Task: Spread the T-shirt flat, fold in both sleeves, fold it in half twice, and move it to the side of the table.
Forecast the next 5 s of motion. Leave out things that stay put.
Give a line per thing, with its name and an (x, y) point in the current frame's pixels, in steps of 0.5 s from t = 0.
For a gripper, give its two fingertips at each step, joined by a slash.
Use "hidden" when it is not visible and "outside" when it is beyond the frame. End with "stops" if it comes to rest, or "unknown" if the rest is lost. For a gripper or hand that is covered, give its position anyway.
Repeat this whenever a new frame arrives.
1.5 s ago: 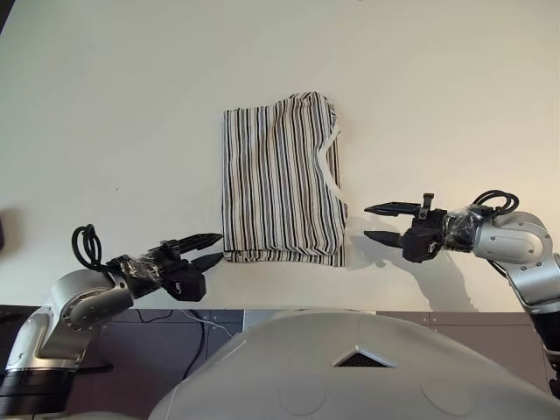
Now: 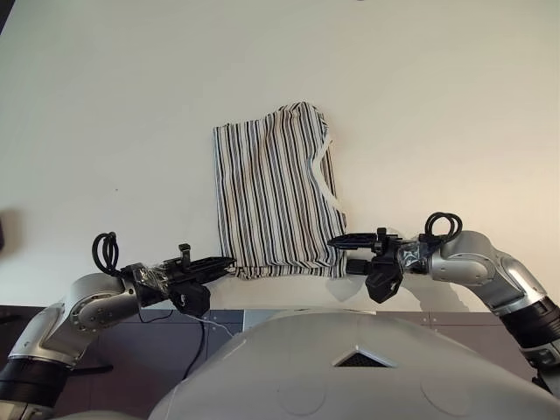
striped T-shirt: (280, 194) (283, 186) (291, 172) (324, 185) (324, 177) (319, 168) (323, 161) (324, 158) (410, 130) (521, 134) (557, 149)
left gripper: (235, 262)/(235, 259) (246, 255)/(248, 250) (260, 237)/(263, 231) (261, 214)/(263, 216) (256, 160)/(261, 167) (250, 136)/(260, 138) (241, 136)/(256, 131) (246, 127)/(260, 117) (194, 86)/(217, 77) (169, 61)/(198, 54) (183, 70)/(210, 65)
right gripper: (327, 242)/(331, 265) (327, 236)/(333, 245) (344, 220)/(348, 228) (379, 184)/(382, 194) (370, 141)/(369, 151) (349, 116)/(345, 127) (334, 96)/(329, 109) (315, 137)/(314, 151) (406, 132)/(402, 142) (521, 135)/(513, 145) (512, 120)/(500, 128)

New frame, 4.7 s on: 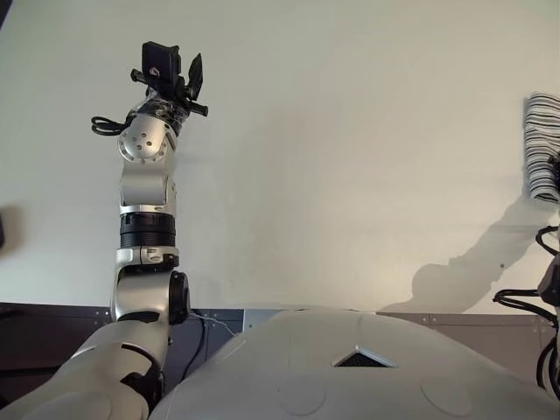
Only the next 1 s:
left gripper: (172, 60)/(200, 52) (190, 77)/(216, 74) (206, 91)/(229, 91)
right gripper: (558, 145)/(550, 157) (480, 102)/(467, 109) (417, 68)/(400, 71)

